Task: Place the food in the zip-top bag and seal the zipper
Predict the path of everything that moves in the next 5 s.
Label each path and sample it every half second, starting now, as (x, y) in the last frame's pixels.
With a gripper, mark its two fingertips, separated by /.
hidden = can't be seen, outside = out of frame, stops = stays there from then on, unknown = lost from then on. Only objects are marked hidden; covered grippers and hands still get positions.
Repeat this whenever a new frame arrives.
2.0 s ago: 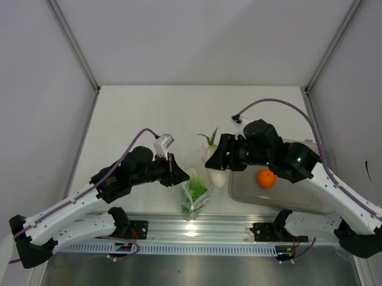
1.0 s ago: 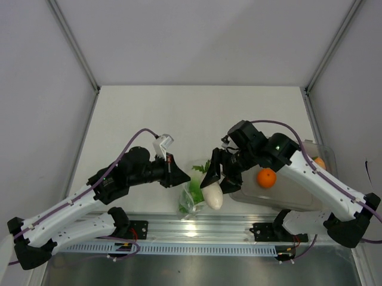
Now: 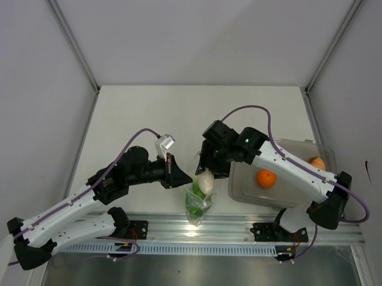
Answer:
clear zip-top bag: (199, 192) (200, 194) (196, 193) (194, 190) (195, 188) (195, 188) (195, 188) (194, 188) (192, 189) (189, 192) (188, 193)
white radish with green leaves: (205, 179) (204, 185) (199, 187) (198, 186) (198, 185) (198, 185) (197, 185) (197, 185) (196, 186) stops
green lettuce: (196, 200) (194, 203) (187, 206) (185, 206) stops
orange: (266, 178) (266, 178) (266, 178) (266, 178) (266, 178) (266, 178) (266, 178) (260, 171) (227, 158) (189, 173) (186, 176)
robot's left gripper: (192, 179)/(192, 179) (190, 183)/(190, 183) (189, 180)/(189, 180) (188, 179)/(188, 179) (188, 178)/(188, 178) (187, 179)/(187, 179) (187, 179)/(187, 179) (187, 179)/(187, 179) (187, 180)/(187, 180) (181, 182)/(181, 182) (178, 183)/(178, 183)
robot's right gripper: (197, 174)/(211, 177) (195, 179)/(208, 179) (192, 180)/(216, 179) (224, 157)/(247, 160) (264, 159)/(284, 172) (261, 176)/(278, 190) (258, 171)/(274, 184) (257, 168)/(270, 177) (211, 160)/(224, 160) (182, 174)/(198, 171) (178, 176)/(194, 174)

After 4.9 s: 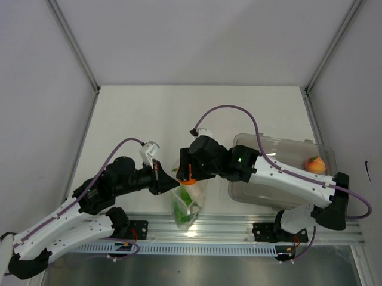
orange: (187, 174) (182, 182) (176, 182) stops
peach: (315, 166) (315, 166) (315, 166) hidden hidden (315, 166) (315, 166) (315, 167) (315, 168) (316, 160) (257, 148)
robot's right gripper: (179, 176)/(195, 173) (172, 178)/(193, 175) (179, 175)/(201, 173) (238, 147)/(261, 155) (294, 156)/(308, 175) (311, 168)/(318, 189) (309, 163)/(316, 182) (310, 162)/(318, 181) (310, 164)/(316, 179) (310, 157)/(317, 172) (250, 146)/(263, 152)

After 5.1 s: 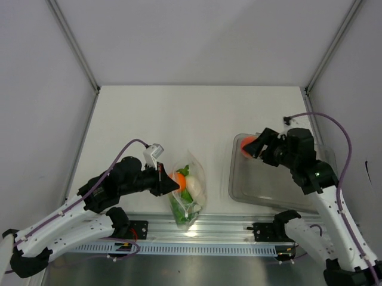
peach: (251, 147) (218, 160) (186, 174) (186, 182) (190, 190) stops
robot's right gripper: (245, 147)/(258, 153) (185, 172)/(201, 168) (180, 179)/(197, 174) (177, 184)/(201, 178) (188, 175)/(212, 171) (251, 149)/(271, 160) (253, 155)/(269, 163) (243, 154)/(256, 158) (243, 154)/(253, 156) (245, 152)/(252, 154) (246, 151)/(252, 152)

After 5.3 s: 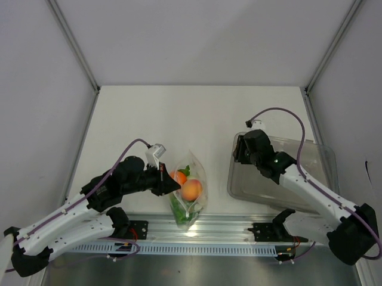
clear zip-top bag: (189, 189) (189, 189) (188, 190) (188, 190) (188, 190) (187, 190) (186, 195) (188, 201) (189, 200) (190, 199) (189, 196)
white radish with green leaves: (195, 187) (195, 187) (195, 187) (195, 187) (195, 187) (194, 188) (192, 202) (198, 208) (199, 208) stops
green lettuce: (183, 207) (183, 207) (183, 207) (183, 207) (183, 207) (182, 207) (180, 209) (186, 218) stops
orange: (178, 180) (178, 180) (177, 180) (177, 180) (177, 180) (177, 179) (191, 181) (189, 190) (190, 189) (191, 187) (191, 184)
peach: (191, 189) (191, 190) (190, 190) (190, 190) (189, 190) (189, 191) (180, 197) (179, 206) stops
small beige garlic bulb: hidden (199, 164) hidden hidden (190, 172) (190, 172) hidden hidden hidden hidden hidden
robot's left gripper: (180, 186)/(180, 186) (180, 186)/(180, 186) (179, 186)/(179, 186) (179, 186)/(179, 186) (179, 186)/(179, 186) (179, 184)/(179, 184) (190, 181)/(190, 181) (180, 193)/(180, 193) (182, 189)/(182, 189) (181, 188)/(182, 189) (180, 187)/(184, 191)
robot's right gripper: (235, 153)/(242, 154) (196, 171)/(204, 169) (183, 176)/(192, 172) (180, 174)/(203, 166) (193, 180)/(213, 174) (199, 179)/(199, 179) (190, 189)/(190, 189) (188, 192)/(188, 192) (179, 194)/(198, 189) (179, 195)/(197, 189) (183, 196)/(200, 190)

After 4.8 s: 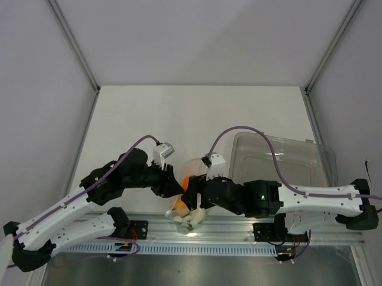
white radish with green leaves: (199, 206) (198, 204) (196, 204) (190, 200) (190, 198) (193, 197) (193, 197) (193, 197) (193, 197) (195, 198) (197, 199)
green lettuce: (187, 217) (187, 216) (187, 216) (188, 214) (190, 212) (192, 211) (192, 211) (192, 211) (192, 211) (193, 211) (196, 212)
orange: (191, 185) (191, 183) (191, 182) (182, 181) (180, 181) (182, 181) (182, 181) (182, 181) (182, 180) (184, 180) (190, 181)
peach: (182, 204) (181, 203) (180, 202) (173, 198) (173, 197) (175, 198) (175, 198) (175, 198) (175, 198) (176, 197) (179, 197)
small beige garlic bulb: hidden hidden hidden (191, 170) (191, 172) (193, 172) (193, 172) (193, 172) (193, 172) (197, 174) (203, 177)
robot's left gripper: (179, 186)/(184, 190) (182, 187)/(184, 190) (183, 188)/(184, 189) (184, 190)/(184, 190) (186, 190)/(186, 190) (187, 191)/(187, 191) (187, 191)/(187, 191) (188, 191)/(188, 191) (188, 191)/(188, 191) (188, 191)/(188, 191) (181, 181)/(184, 184)
robot's right gripper: (182, 197)/(199, 191) (182, 196)/(199, 190) (183, 196)/(200, 190) (184, 196)/(201, 191) (195, 179)/(214, 177) (198, 151)/(214, 149) (184, 160)/(195, 154) (177, 155)/(189, 149) (175, 160)/(185, 153) (182, 162)/(185, 161) (189, 162)/(189, 162)

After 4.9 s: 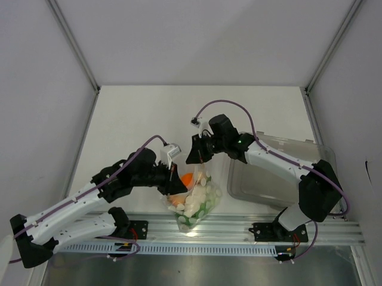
clear zip-top bag: (192, 195) (196, 193) (199, 192) (200, 192) (201, 191) (201, 191) (190, 191) (182, 194) (182, 199) (182, 209) (183, 215)
white radish with green leaves: (196, 198) (200, 201) (203, 203) (204, 203) (204, 202) (204, 202) (189, 204) (185, 207) (191, 210) (191, 217) (190, 221)
green lettuce: (195, 212) (198, 213) (202, 212) (203, 212) (204, 212) (204, 212) (178, 210) (164, 212) (170, 217) (168, 222) (168, 228)
orange: (188, 181) (193, 182) (197, 183) (200, 182) (201, 182) (202, 182) (191, 183) (184, 184) (186, 186) (186, 192) (187, 199)
peach: (177, 197) (182, 197) (186, 198) (186, 196) (187, 195) (187, 195) (177, 194) (173, 196) (178, 200) (177, 207) (176, 210)
small beige garlic bulb: (201, 177) (208, 178) (212, 179) (214, 179) (216, 179) (216, 179) (206, 186) hidden hidden hidden (205, 200)
robot's left gripper: (186, 189)/(187, 189) (159, 170)/(171, 176) (163, 186)/(173, 193) (171, 188)/(176, 196) (173, 191)/(176, 196) (176, 194)/(176, 194) (170, 185)/(170, 186) (174, 188)/(174, 188) (177, 191)/(177, 191) (176, 197)/(176, 198) (174, 201)/(174, 201)
robot's right gripper: (187, 162)/(187, 162) (194, 163)/(194, 163) (198, 164)/(198, 164) (203, 163)/(203, 163) (205, 163)/(205, 163) (204, 163)/(204, 163) (207, 163)/(213, 163) (207, 169)/(220, 159) (184, 204)/(191, 179) (179, 203)/(184, 175) (176, 201)/(177, 182)

